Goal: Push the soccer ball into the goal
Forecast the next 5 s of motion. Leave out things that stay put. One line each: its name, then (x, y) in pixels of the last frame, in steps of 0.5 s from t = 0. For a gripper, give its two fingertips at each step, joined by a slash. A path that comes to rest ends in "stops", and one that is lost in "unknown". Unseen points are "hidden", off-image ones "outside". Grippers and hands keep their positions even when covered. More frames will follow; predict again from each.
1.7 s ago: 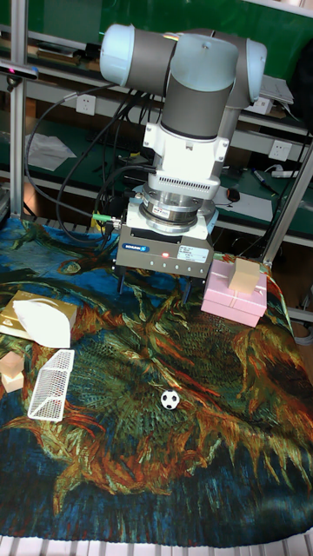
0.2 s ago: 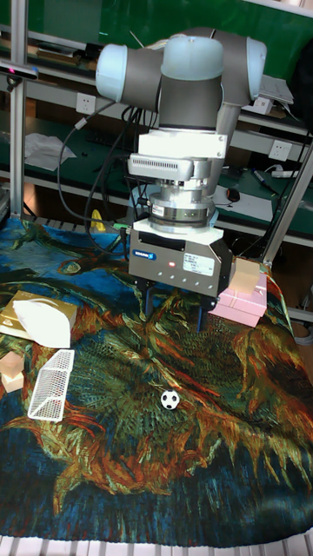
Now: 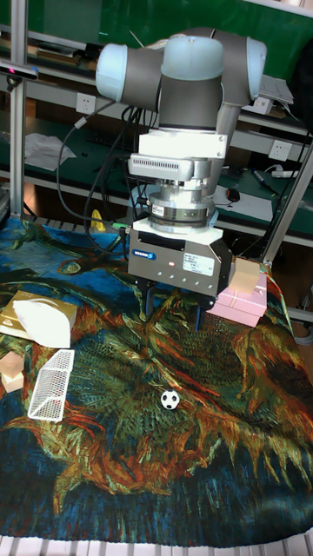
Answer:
robot gripper: (148, 317)/(198, 331) (153, 313)/(183, 321) (157, 311)/(170, 312) (158, 310)/(163, 310) (155, 310)/(159, 310) (153, 312)/(156, 311) (148, 316)/(151, 314) (146, 319)/(147, 317) (148, 320)/(149, 319) (151, 321)/(155, 320) (157, 322)/(161, 322)

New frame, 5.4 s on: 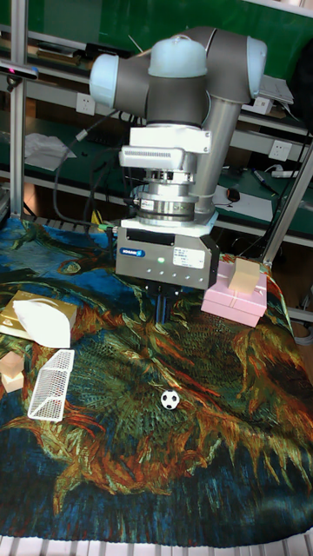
robot gripper: (158, 322)/(163, 323) (169, 314)/(174, 314) (174, 306)/(179, 307) (179, 305)/(183, 306) (184, 304)/(188, 305) (181, 307)/(186, 308) (166, 302)/(170, 304) (147, 295)/(152, 297) (135, 291)/(140, 292) (148, 296)/(153, 298) (161, 302)/(166, 303)

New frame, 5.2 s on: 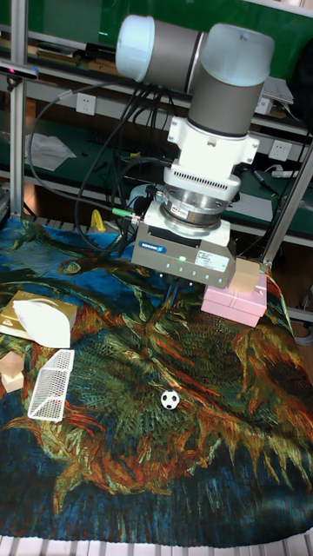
robot gripper: (167, 304)/(171, 305) (179, 307)/(183, 309) (191, 311)/(196, 312) (211, 317)/(216, 319) (238, 325)/(243, 326) (240, 322)/(245, 323) (242, 319)/(247, 320) (249, 323)/(254, 324) (256, 327)/(261, 328) (256, 340)/(260, 341) (248, 368)/(252, 369)

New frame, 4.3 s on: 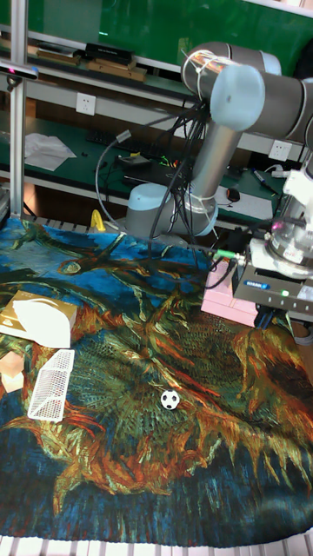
robot gripper: (259, 328)/(264, 329) (251, 357)/(256, 358) (243, 385)/(247, 386) (235, 397)/(240, 399) (227, 409)/(232, 411) (223, 408)/(227, 410) (226, 406)/(230, 408) (228, 404)/(233, 405) (229, 407)/(234, 408) (227, 411)/(232, 412) (216, 411)/(221, 412)

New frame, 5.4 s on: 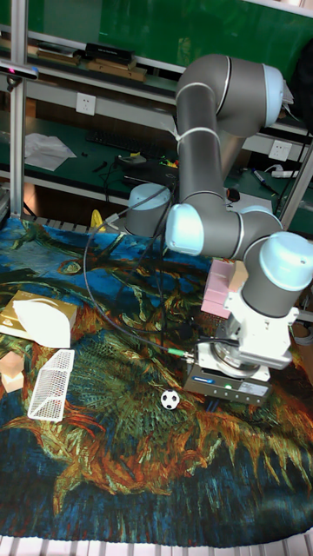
black and white soccer ball: (170, 400) (170, 400) (170, 400) (167, 402) (162, 405) (162, 406) (162, 407) (162, 407) (162, 407) (160, 406) (158, 405)
robot gripper: (208, 411)/(212, 412) (199, 409)/(203, 410) (189, 407)/(194, 408) (179, 404)/(183, 405) (168, 400)/(173, 401) (179, 403)/(184, 404) (184, 406)/(188, 407) (183, 410)/(188, 411) (183, 414)/(187, 415) (179, 415)/(184, 416) (174, 415)/(178, 416)

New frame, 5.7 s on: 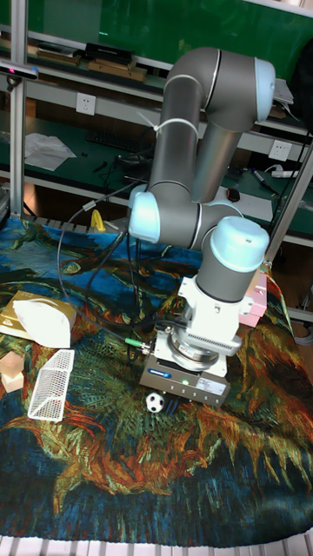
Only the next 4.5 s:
black and white soccer ball: (155, 403) (147, 401) (137, 400) (127, 399) (114, 397) (103, 397) (101, 400) (99, 402) (97, 405) (97, 405)
robot gripper: (166, 414)/(171, 415) (159, 410)/(163, 411) (150, 404)/(154, 405) (141, 400)/(146, 401) (128, 397)/(133, 398) (119, 395)/(123, 396) (121, 397)/(126, 398) (124, 399)/(128, 400) (126, 402)/(130, 403) (128, 407)/(132, 408)

